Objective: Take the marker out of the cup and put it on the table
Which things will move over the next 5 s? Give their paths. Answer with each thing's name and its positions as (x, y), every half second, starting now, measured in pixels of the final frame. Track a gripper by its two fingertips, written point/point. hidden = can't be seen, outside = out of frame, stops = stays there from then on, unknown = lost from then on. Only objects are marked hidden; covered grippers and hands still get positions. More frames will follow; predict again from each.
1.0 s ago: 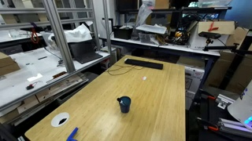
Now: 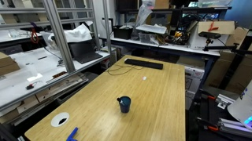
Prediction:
gripper: (175, 30)/(172, 35) (170, 35)/(170, 40) (159, 46)/(162, 50) (148, 57)/(154, 63) (147, 60)/(153, 66) (146, 65)/(153, 70) (134, 78)/(140, 86) (129, 84)/(131, 93) (125, 88)/(126, 98) (122, 93)/(122, 102) (120, 95)/(120, 104)

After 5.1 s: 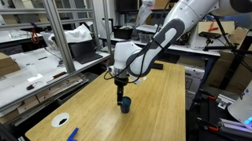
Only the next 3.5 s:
white marker with black cap: (122, 104) (122, 104) (122, 103) (121, 95) (125, 81) (138, 85) (143, 96) (143, 99)
gripper: (119, 95)/(119, 104) (118, 99)/(118, 103) (117, 99)/(117, 101) (113, 91)/(113, 92) (118, 72)/(118, 74) (133, 82)/(133, 84) (137, 91)/(136, 92) (137, 92)/(136, 95)

